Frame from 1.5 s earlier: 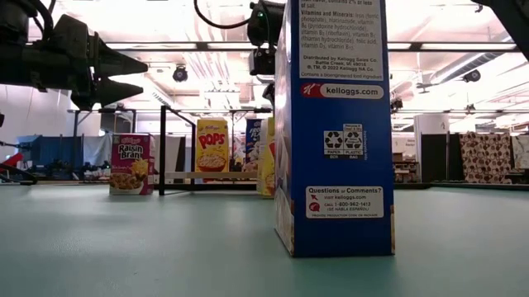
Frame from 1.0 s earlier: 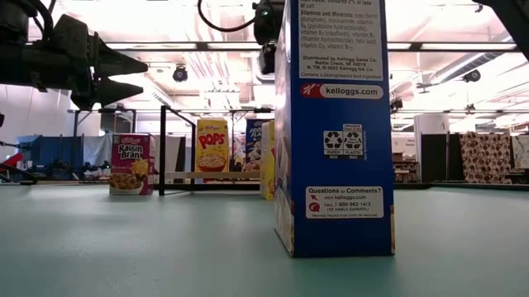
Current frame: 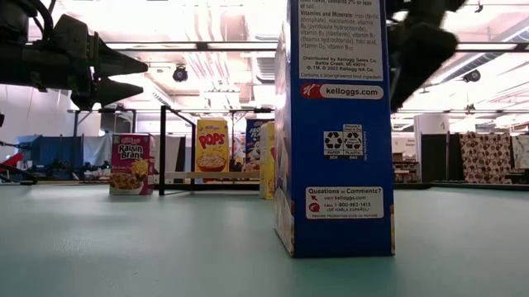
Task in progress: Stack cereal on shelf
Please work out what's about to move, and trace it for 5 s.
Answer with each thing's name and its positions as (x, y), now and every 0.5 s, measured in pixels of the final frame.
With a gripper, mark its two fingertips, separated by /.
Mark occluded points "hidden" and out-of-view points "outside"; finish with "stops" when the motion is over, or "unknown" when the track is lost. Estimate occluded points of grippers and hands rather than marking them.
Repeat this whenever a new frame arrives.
blue Frosted Flakes box: (332, 124) (332, 124) (332, 124) (332, 124) (332, 124) (332, 124) (333, 124) (335, 123) (334, 123) (341, 120) (339, 115)
robot's right gripper: (386, 115)/(370, 125) (409, 103)/(385, 114) (399, 72)/(342, 83) (396, 76)/(309, 67) (370, 96)/(277, 69) (371, 110)/(281, 62) (354, 105)/(271, 41) (354, 113)/(264, 43) (356, 139)/(257, 82) (348, 136)/(273, 95) (341, 124)/(284, 96)

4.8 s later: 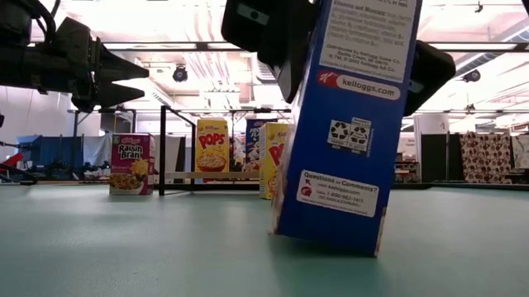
blue Frosted Flakes box: (347, 118) (328, 110) (309, 101) (289, 93) (302, 118) (316, 125) (319, 120) (306, 105) (289, 111) (272, 122) (266, 131)
robot's right gripper: (340, 127)/(278, 96) (335, 120)/(283, 95) (305, 112)/(261, 102) (309, 94)/(281, 95) (315, 118)/(295, 121) (324, 121)/(311, 124) (337, 116)/(327, 119) (320, 106)/(316, 104) (296, 108)/(293, 105) (278, 122)/(275, 119) (274, 129)/(271, 126)

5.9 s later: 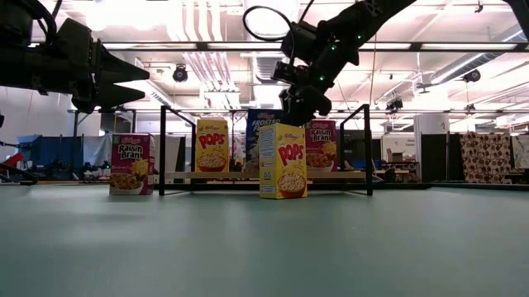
robot's right gripper: (275, 137)/(272, 134) (275, 137)/(272, 134) (274, 135)/(271, 132) (276, 122)/(272, 120) (308, 87)/(302, 89) (336, 71)/(326, 75) (362, 58)/(350, 69) (389, 67)/(373, 79) (400, 77)/(382, 91) (400, 83)/(382, 92) (400, 84)/(382, 93)

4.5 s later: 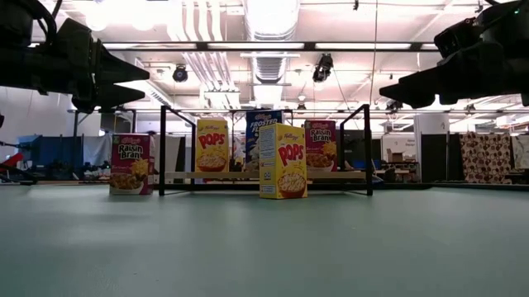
robot's left gripper: (144, 94)/(148, 77) (144, 94)/(148, 77) (144, 94)/(148, 77) (149, 75)/(148, 47) (181, 90)/(193, 64) (212, 107)/(239, 84) (231, 112)/(264, 93) (249, 119)/(285, 106) (258, 135)/(293, 127) (267, 148)/(299, 148) (269, 148)/(294, 150)

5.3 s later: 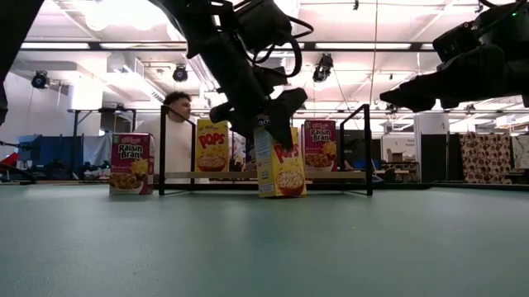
yellow Pops box: (279, 162) (270, 162) (260, 147) (228, 128) (213, 124) (210, 130) (208, 133) (210, 139) stops
robot's left gripper: (271, 146)/(291, 146) (266, 146)/(280, 146) (258, 132)/(269, 132) (225, 108)/(231, 108) (214, 106)/(216, 108) (210, 117)/(211, 118) (209, 120)/(210, 122) (210, 129)/(211, 130) (208, 130)/(209, 131) (207, 131)/(208, 133) (211, 116)/(212, 118)

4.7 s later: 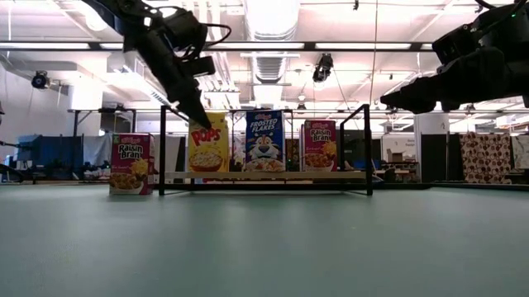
robot's left gripper: (209, 126)/(210, 128) (211, 105)/(213, 105) (195, 86)/(198, 81) (156, 101)/(156, 101) (140, 117)/(137, 120) (140, 132)/(137, 133) (139, 139)/(136, 139) (143, 133)/(139, 133) (141, 138)/(136, 136) (142, 142)/(138, 141) (146, 134)/(146, 133)

